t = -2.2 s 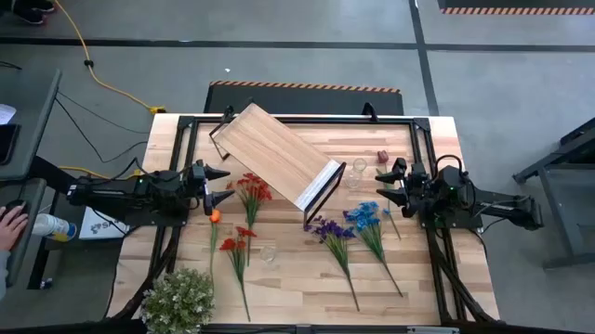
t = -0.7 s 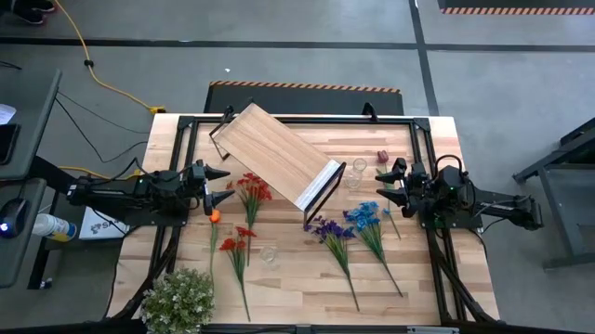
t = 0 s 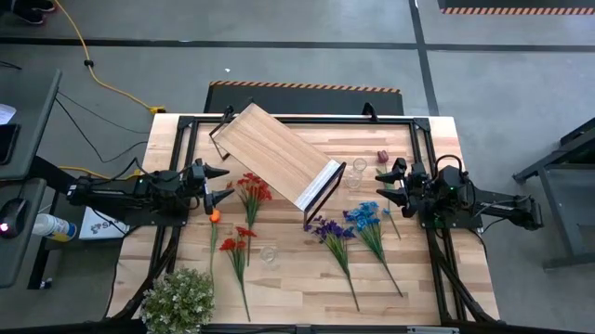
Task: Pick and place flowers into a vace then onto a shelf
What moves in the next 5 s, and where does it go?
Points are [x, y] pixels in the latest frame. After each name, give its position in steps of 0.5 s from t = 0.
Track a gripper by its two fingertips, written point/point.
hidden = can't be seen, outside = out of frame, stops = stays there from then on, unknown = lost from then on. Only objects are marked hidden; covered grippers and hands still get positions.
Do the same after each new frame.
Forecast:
robot's left gripper: [229, 171]/[234, 191] [229, 171]/[234, 191] [231, 177]/[234, 192] [231, 188]/[232, 199] [224, 195]/[227, 205] stops
robot's right gripper: [377, 191]/[374, 179] [383, 186]/[379, 174] [409, 175]/[402, 162] [449, 160]/[446, 145] [430, 126]/[433, 113] [418, 124]/[427, 117] [417, 137]/[427, 135] [410, 172]/[421, 170] [397, 184]/[407, 184] [399, 171]/[409, 172] [392, 162]/[402, 162]

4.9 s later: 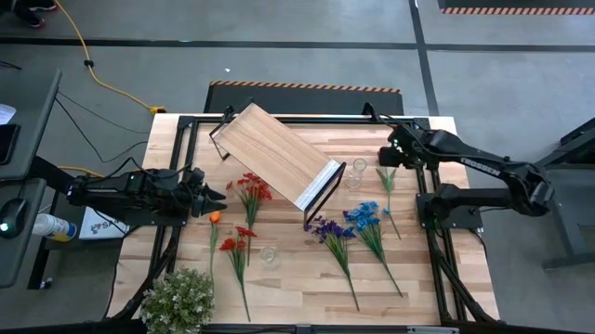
dark red tulip: [388, 189] [388, 189] [388, 189] [388, 189] [388, 189] [388, 189] [391, 189] [392, 188] [393, 175] [401, 153] [413, 119]
robot's right gripper: [393, 162]/[403, 163] [389, 166]/[399, 167] [384, 167]/[394, 167] [383, 167]/[393, 167] [385, 167]/[394, 167] [385, 167]/[393, 167] [389, 167]/[391, 167] [389, 166]/[389, 166] [391, 151]/[391, 151] [403, 135]/[403, 135] [426, 89]/[426, 89]

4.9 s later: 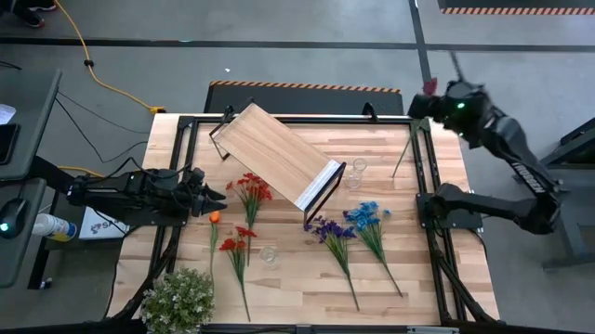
dark red tulip: [415, 124] [409, 98] [400, 80] [402, 88] [421, 104] [431, 116] [420, 121] [409, 127] [401, 133] [396, 133] [388, 135]
robot's right gripper: [422, 98]/[422, 98] [427, 65]/[427, 65] [404, 53]/[404, 53] [401, 64]/[401, 64] [418, 85]/[418, 85] [443, 95]/[443, 95] [430, 97]/[430, 97] [414, 111]/[414, 111] [405, 119]/[405, 119] [403, 117]/[403, 117] [393, 116]/[393, 116]

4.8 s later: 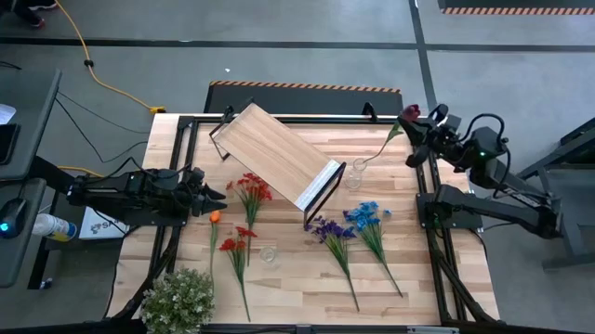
dark red tulip: [392, 134] [382, 136] [375, 140] [371, 145] [367, 150] [364, 154] [364, 156] [367, 157] [369, 158] [371, 160] [373, 160]
robot's right gripper: [398, 117]/[398, 117] [387, 116]/[387, 116] [378, 119]/[378, 119] [371, 128]/[371, 128] [369, 134]/[369, 134] [364, 139]/[364, 139] [362, 142]/[363, 141] [361, 145]/[364, 142] [359, 149]/[363, 142] [362, 151]/[368, 142] [365, 154]/[371, 144]

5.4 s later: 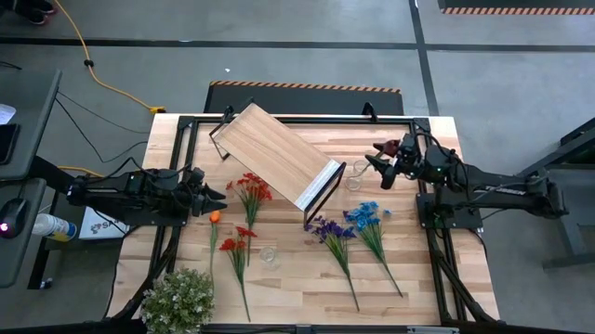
robot's right gripper: [366, 155]/[372, 145] [371, 157]/[376, 146] [375, 158]/[380, 148] [379, 158]/[384, 148] [380, 160]/[385, 150] [386, 167]/[390, 158] [403, 178]/[406, 169] [410, 197]/[411, 193] [410, 197]/[411, 195] [414, 193]/[409, 190] [424, 189]/[414, 183]

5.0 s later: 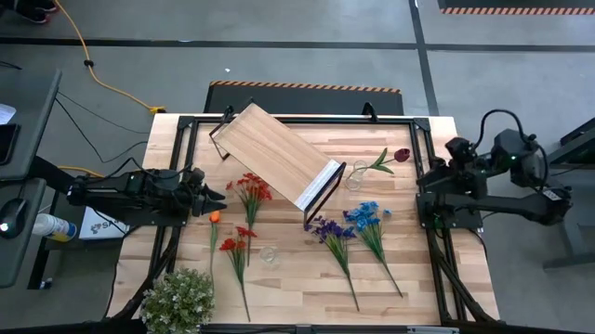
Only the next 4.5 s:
robot's right gripper: [424, 189]/[414, 183] [418, 189]/[406, 182] [417, 216]/[405, 206] [417, 245]/[407, 232] [407, 256]/[403, 243] [399, 252]/[403, 241] [400, 246]/[406, 236] [403, 258]/[410, 250] [394, 270]/[399, 262] [394, 271]/[399, 264]

